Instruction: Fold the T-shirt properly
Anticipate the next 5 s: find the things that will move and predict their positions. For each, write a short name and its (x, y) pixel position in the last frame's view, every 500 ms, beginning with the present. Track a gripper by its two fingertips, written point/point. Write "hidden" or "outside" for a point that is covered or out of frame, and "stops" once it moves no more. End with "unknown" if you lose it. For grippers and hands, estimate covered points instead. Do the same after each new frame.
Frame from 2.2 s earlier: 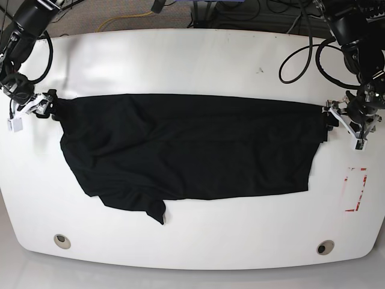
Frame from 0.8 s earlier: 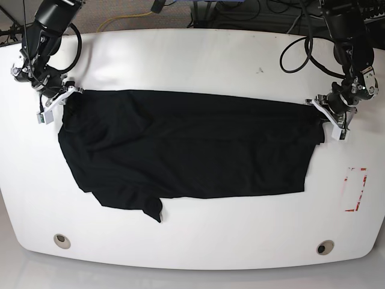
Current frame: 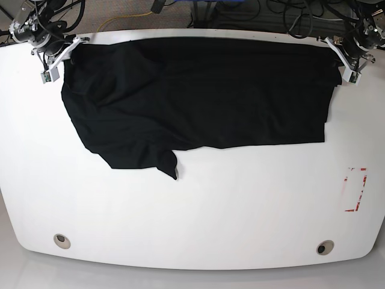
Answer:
black T-shirt: (194, 97) (194, 93) (194, 93) (194, 93) (194, 93) (195, 93) (196, 93) (198, 94) (200, 107) (202, 97) (203, 83)
robot's left gripper: (333, 70)/(332, 69) (360, 93)/(344, 88) (363, 135)/(346, 131) (346, 144)/(330, 142) (337, 135)/(322, 133) (336, 141)/(318, 143) (328, 147)/(311, 149) (321, 148)/(320, 148) (332, 167)/(331, 167) (337, 141)/(336, 141) (345, 109)/(344, 109)
robot's right gripper: (77, 63)/(76, 63) (87, 75)/(65, 79) (77, 127)/(56, 128) (89, 153)/(71, 152) (108, 152)/(93, 152) (112, 149)/(112, 149) (111, 147)/(111, 147) (110, 158)/(110, 158) (103, 168)/(102, 168) (94, 136)/(94, 136) (96, 94)/(95, 94)

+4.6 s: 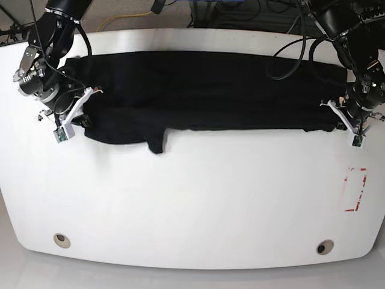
black T-shirt: (203, 93) (203, 81) (203, 80) (203, 79) (204, 79) (204, 79) (205, 78) (206, 77) (206, 77) (206, 78) (206, 81)
robot's left gripper: (341, 133)/(340, 133) (343, 103)/(342, 103) (352, 95)/(333, 90) (355, 109)/(334, 105) (348, 88)/(329, 84) (344, 90)/(325, 86) (339, 91)/(320, 87) (340, 94)/(322, 90) (349, 103)/(330, 100) (358, 96)/(342, 96) (350, 93)/(334, 94)
robot's right gripper: (92, 126)/(91, 127) (98, 90)/(96, 90) (98, 85)/(76, 89) (106, 120)/(84, 127) (118, 126)/(100, 129) (118, 128)/(118, 128) (114, 102)/(113, 102) (93, 86)/(91, 86) (87, 87)/(70, 90) (127, 81)/(110, 85) (123, 82)/(106, 84)

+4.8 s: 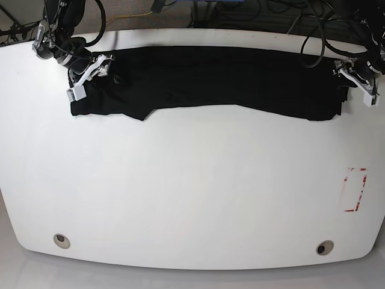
black T-shirt: (206, 80) (205, 81) (205, 82) (199, 87) (191, 94) (185, 99) stops
robot's left gripper: (351, 88)/(336, 90) (346, 96)/(329, 96) (336, 95)/(335, 95) (331, 97)/(329, 96) (255, 99)/(253, 98) (221, 105)/(218, 102) (196, 110)/(186, 100) (247, 116)/(239, 110) (243, 102)/(238, 98) (194, 82)/(192, 76) (252, 122)/(247, 117)
robot's right gripper: (124, 82)/(107, 84) (123, 83)/(106, 85) (118, 86)/(108, 87) (115, 97)/(109, 97) (132, 101)/(126, 102) (132, 101)/(126, 103) (132, 102)/(125, 103) (131, 103)/(125, 105) stops

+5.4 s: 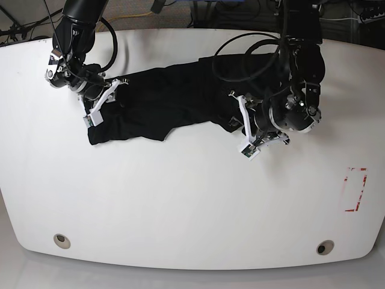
black T-shirt: (186, 98) (183, 99) (176, 102) (172, 106) (181, 111) (179, 111) (179, 114) (194, 117) (204, 118) (205, 116) (206, 114)
robot's left gripper: (242, 136)/(231, 127) (256, 103)/(253, 99) (266, 91)/(263, 88) (268, 109)/(265, 106) (281, 131)/(278, 129) (280, 128)/(277, 125) (272, 124)/(269, 121) (257, 120)/(254, 117) (254, 118)/(252, 115) (263, 122)/(260, 120) (341, 136)/(337, 135)
robot's right gripper: (129, 105)/(122, 107) (124, 109)/(117, 110) (97, 130)/(80, 129) (76, 131)/(61, 125) (93, 120)/(79, 115) (116, 114)/(108, 112) (109, 126)/(106, 126) (165, 135)/(162, 136) (205, 129)/(202, 131) (238, 113)/(218, 128) (235, 114)/(215, 130)

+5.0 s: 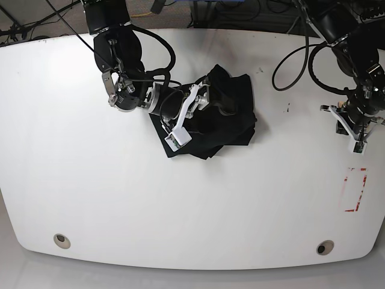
black T-shirt: (206, 114) (210, 114) (214, 115) (217, 118) (220, 121) (227, 123) (236, 121) (238, 123) (249, 117) (259, 109) (255, 110)
robot's left gripper: (343, 135)/(339, 135) (345, 122)/(342, 121) (284, 126)/(281, 124) (236, 114)/(233, 110) (250, 114)/(247, 112) (264, 150)/(261, 148) (276, 163)/(272, 160) (262, 110)/(258, 107) (275, 117)/(272, 114) (279, 93)/(276, 90) (270, 82)/(266, 79)
robot's right gripper: (234, 114)/(214, 130) (264, 122)/(247, 132) (235, 148)/(219, 159) (183, 155)/(175, 158) (182, 144)/(173, 148) (192, 120)/(184, 125) (213, 121)/(204, 129) (207, 124)/(198, 130) (231, 104)/(223, 110) (233, 128)/(225, 136) (255, 151)/(242, 162)

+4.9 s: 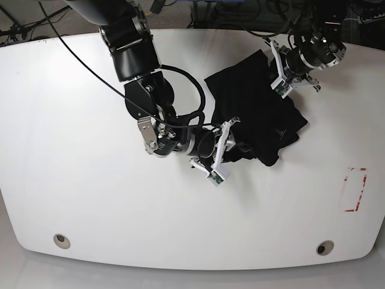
black T-shirt: (255, 110) (254, 111) (246, 119) (239, 130) (238, 137) (238, 137) (238, 137) (238, 137) (239, 134) (248, 110) (248, 110)
robot's left gripper: (271, 83)/(268, 80) (269, 81)/(265, 78) (250, 83)/(247, 81) (233, 81)/(230, 78) (233, 82)/(230, 79) (230, 100)/(226, 97) (246, 162)/(231, 159) (241, 174)/(228, 173) (226, 169)/(215, 164) (226, 151)/(216, 141) (237, 147)/(223, 142)
robot's right gripper: (249, 153)/(240, 160) (263, 152)/(249, 162) (258, 153)/(258, 154) (250, 174)/(249, 175) (246, 179)/(233, 186) (229, 169)/(210, 184) (161, 173)/(140, 182) (129, 159)/(107, 165) (127, 149)/(104, 156) stops

